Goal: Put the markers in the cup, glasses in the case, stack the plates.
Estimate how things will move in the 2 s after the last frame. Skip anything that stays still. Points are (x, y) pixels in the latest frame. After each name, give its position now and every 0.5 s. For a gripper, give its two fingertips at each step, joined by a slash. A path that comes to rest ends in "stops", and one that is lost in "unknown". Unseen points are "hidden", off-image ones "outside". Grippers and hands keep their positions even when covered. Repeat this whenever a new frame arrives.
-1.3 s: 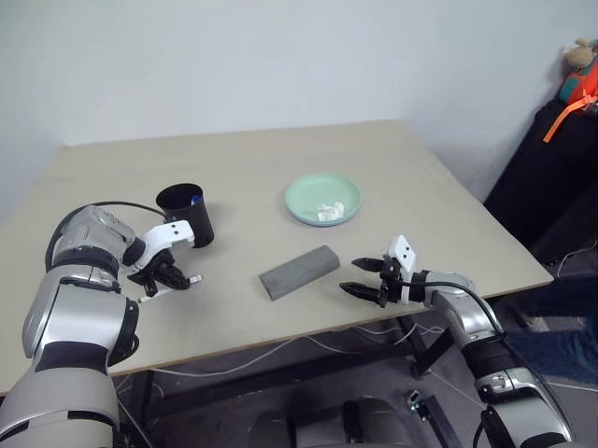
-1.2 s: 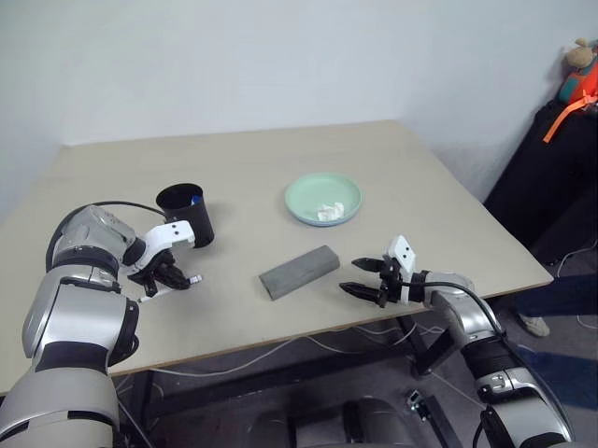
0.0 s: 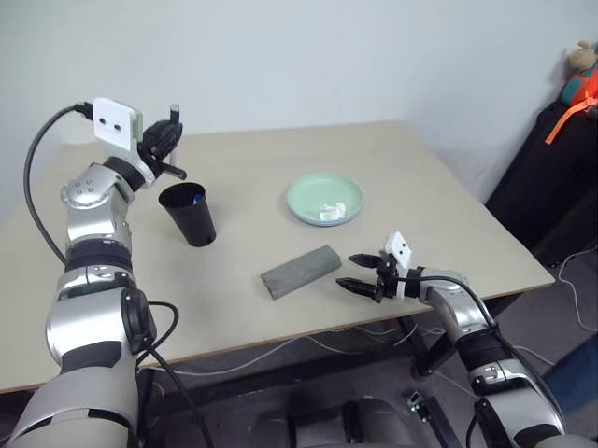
white marker with black cap: (174, 137) (188, 191) (196, 216) stops
left gripper: (172, 121)/(180, 125) (174, 147)/(192, 152) (176, 147)/(203, 154) (203, 199)/(230, 213) (207, 239)/(234, 249)
right gripper: (348, 258)/(335, 280) (347, 256)/(335, 278) (352, 246)/(339, 268) (375, 215)/(358, 237) (383, 217)/(369, 240)

